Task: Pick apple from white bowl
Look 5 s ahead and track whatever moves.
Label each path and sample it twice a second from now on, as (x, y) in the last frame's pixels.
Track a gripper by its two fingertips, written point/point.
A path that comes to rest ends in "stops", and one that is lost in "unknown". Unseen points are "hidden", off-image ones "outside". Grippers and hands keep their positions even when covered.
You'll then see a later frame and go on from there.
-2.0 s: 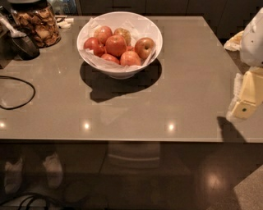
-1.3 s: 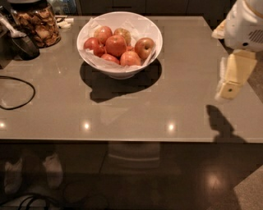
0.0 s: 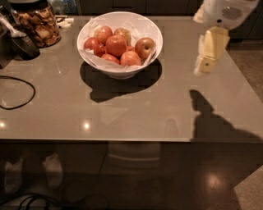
robot gripper: (199, 74)/(194, 19) (193, 65)/(192, 10) (183, 60)/(182, 8) (170, 55)/(170, 7) (161, 52)/(161, 6) (154, 48)/(154, 6) (150, 45)/(149, 7) (147, 44)/(146, 8) (147, 45)/(145, 9) (146, 48)/(145, 15) (146, 51)/(145, 20)

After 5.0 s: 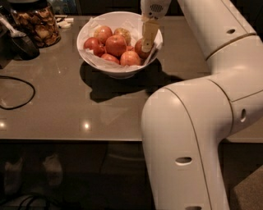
robot gripper: (146, 51)/(145, 20) (146, 53)/(146, 23) (146, 55)/(146, 25) (145, 54)/(144, 28) (143, 54)/(143, 30) (143, 55)/(143, 31) (144, 57)/(144, 32) (146, 58)/(146, 34) (146, 59)/(146, 36) (146, 58)/(146, 38) (146, 58)/(146, 39)

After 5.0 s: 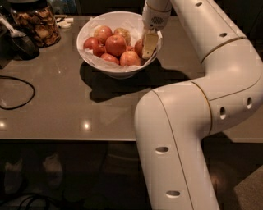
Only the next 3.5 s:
red apple: (145, 48) (142, 40) (142, 33) (140, 26) (136, 19) (131, 15) (125, 15) (127, 21)
robot gripper: (146, 58)/(146, 39) (144, 50)/(143, 32) (143, 43)/(142, 25) (142, 37)/(141, 18) (138, 31)/(137, 11) (134, 28)/(133, 8) (129, 29)/(128, 8) (131, 35)/(129, 12)

